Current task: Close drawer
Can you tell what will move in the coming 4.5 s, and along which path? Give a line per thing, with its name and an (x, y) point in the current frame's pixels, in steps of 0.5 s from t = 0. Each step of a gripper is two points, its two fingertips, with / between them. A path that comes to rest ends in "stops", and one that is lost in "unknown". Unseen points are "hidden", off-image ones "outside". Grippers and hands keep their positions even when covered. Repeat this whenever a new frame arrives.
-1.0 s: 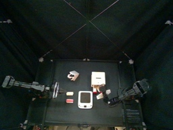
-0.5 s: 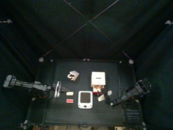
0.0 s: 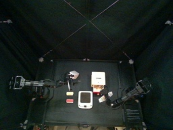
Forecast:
wooden drawer with red front: (98, 89) (98, 89) (98, 89) (98, 89) (98, 88) (98, 86) (98, 84) stops
left gripper: (81, 81)/(81, 81) (91, 79)/(91, 78) (93, 78)/(93, 77) (94, 78)/(94, 77) (94, 78)/(94, 77) (94, 78)/(94, 77) (94, 78)/(94, 77) stops
right gripper: (99, 94)/(100, 93) (99, 94)/(100, 94) (99, 94)/(99, 94) (99, 94)/(99, 93) (98, 93)/(99, 92) (98, 91)/(98, 90) (98, 88)/(98, 88) stops

